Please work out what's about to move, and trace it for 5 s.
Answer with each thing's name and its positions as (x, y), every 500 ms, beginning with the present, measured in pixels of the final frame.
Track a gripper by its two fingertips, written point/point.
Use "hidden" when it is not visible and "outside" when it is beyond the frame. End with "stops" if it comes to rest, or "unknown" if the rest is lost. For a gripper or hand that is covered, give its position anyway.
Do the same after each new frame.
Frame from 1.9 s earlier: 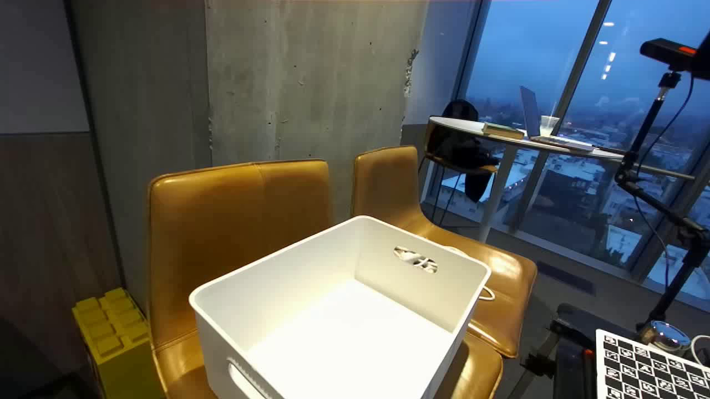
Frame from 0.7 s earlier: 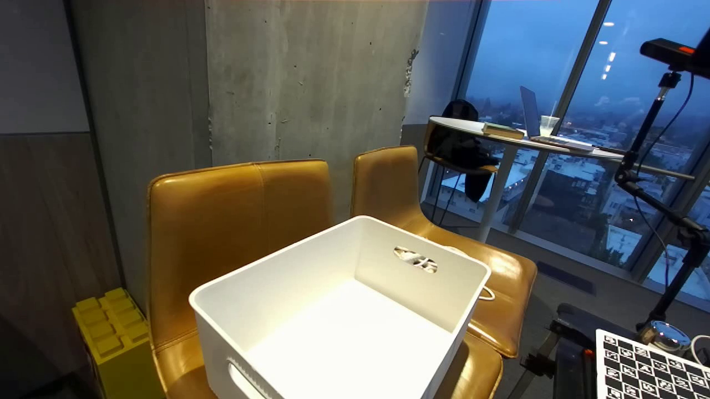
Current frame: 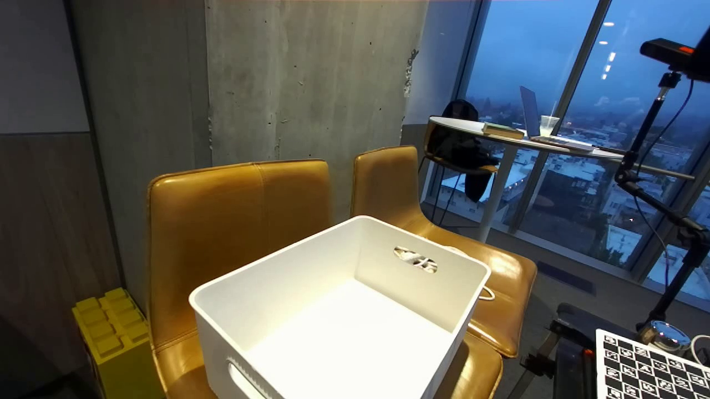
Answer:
gripper: (701, 78)/(699, 76) (593, 109)/(577, 117) (545, 128)/(540, 137) (518, 142)/(519, 154) (497, 178)/(497, 193) (487, 203)/(485, 220) (480, 222)/(477, 240) (476, 234)/(472, 252) (478, 234)/(472, 251) (474, 237)/(468, 254) (464, 242)/(458, 259)

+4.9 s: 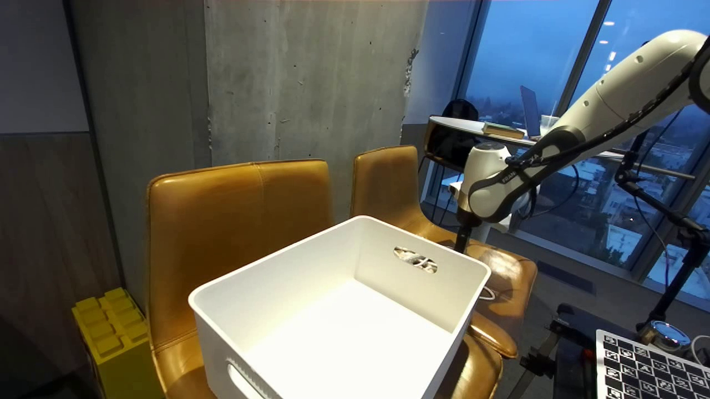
thick white rope with frayed ends: (439, 265) (439, 265) (440, 264) (449, 240) (458, 216) (468, 201) (479, 206) (483, 207) (473, 168) (449, 68) (425, 78)
thin frayed white rope: hidden hidden hidden hidden hidden (461, 227) (480, 257) (479, 289) stops
gripper: (464, 239)/(458, 256) (463, 249)/(459, 260) (465, 253)/(465, 255) (470, 238)/(470, 239) (465, 181)/(464, 183) (491, 149)/(490, 151) (503, 160)/(502, 162) (508, 165)/(507, 167) (495, 110)/(494, 112) outside outside

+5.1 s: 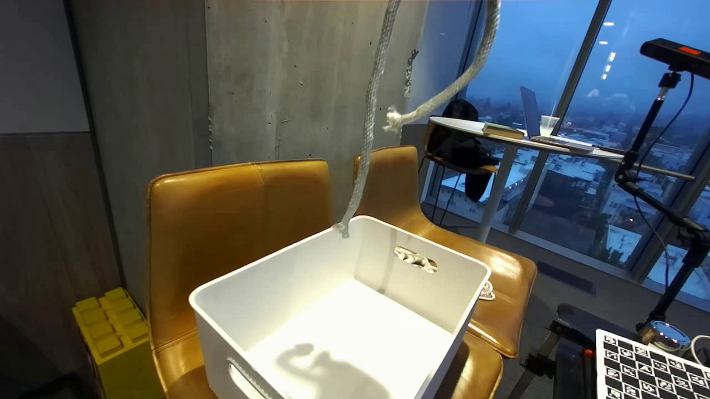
thick white rope with frayed ends: (419, 89) (387, 249) (383, 293) (380, 323) stops
gripper: outside (437, 62)/(432, 64) (475, 115)/(466, 126) (507, 149)/(497, 162) (483, 185)/(474, 200) (455, 210)/(452, 227) (440, 226)/(439, 245) (431, 236)/(433, 254) (428, 245)/(431, 262) (430, 254)/(431, 262) (430, 256)/(430, 258)

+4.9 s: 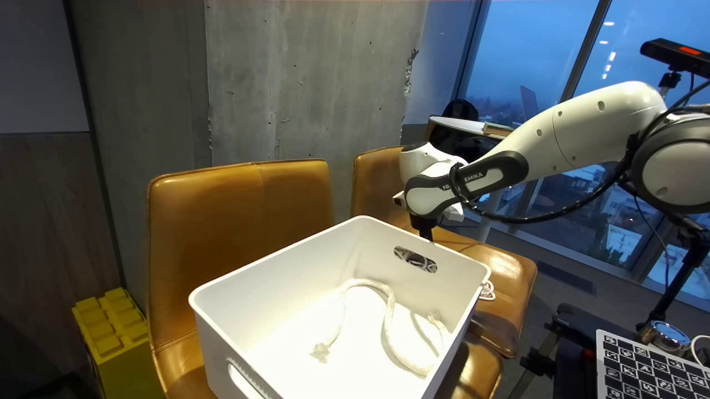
thick white braided rope: (412, 264) (411, 259) (404, 235) (392, 185) (379, 116) (400, 151) (437, 185) (400, 180) (355, 271) (333, 343) (333, 344)
gripper: (430, 257)/(430, 258) (427, 241)/(427, 243) (420, 194)/(420, 196) (413, 118)/(413, 119) (420, 3)/(420, 4) outside outside outside (475, 26)/(479, 31) (481, 74)/(488, 90) (498, 135)/(504, 153)

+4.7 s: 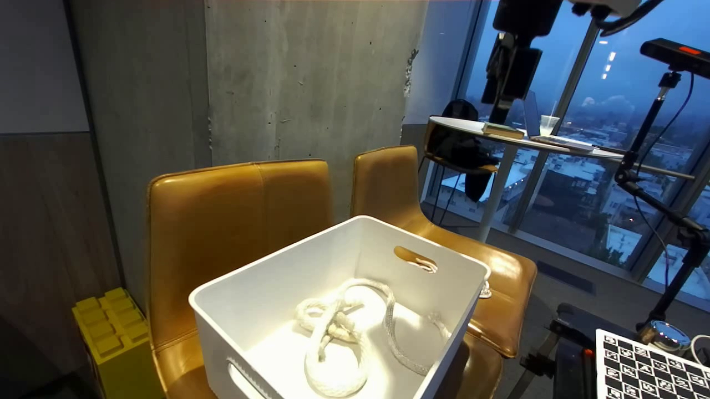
thin frayed white rope: (477, 289) (477, 289) (477, 289) (477, 289) (477, 289) (477, 289) (479, 289) (471, 257) (456, 203) (442, 149) (414, 127)
gripper: (488, 103)/(496, 121) (504, 160)/(510, 178) (499, 207)/(504, 227) (489, 233)/(491, 253) (482, 251)/(484, 271) (481, 269)/(484, 288) (484, 284)/(485, 291) (482, 276)/(482, 277) (464, 210)/(464, 211) (451, 116)/(450, 117) (433, 12)/(433, 12)

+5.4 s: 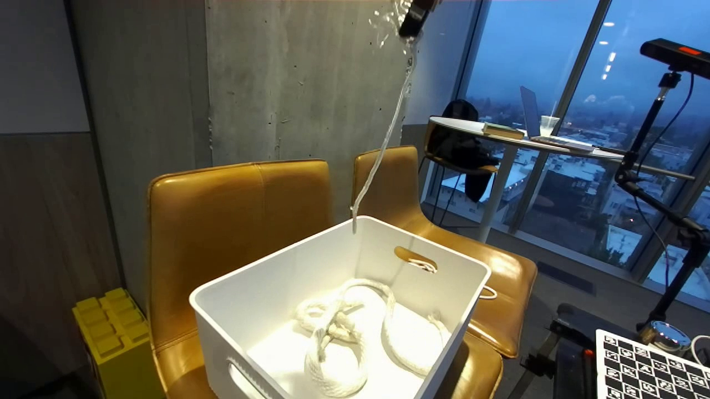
thin frayed white rope: (389, 115) (379, 203) (368, 291) (364, 326) stops
gripper: (408, 36)/(408, 36) (425, 109)/(419, 121) (468, 131)/(458, 149) (492, 168)/(482, 183) (472, 207)/(463, 225) (441, 230)/(433, 250) (425, 234)/(417, 255) (426, 248)/(419, 270) (425, 259)/(419, 276) (422, 264)/(421, 267) (429, 243)/(429, 244)

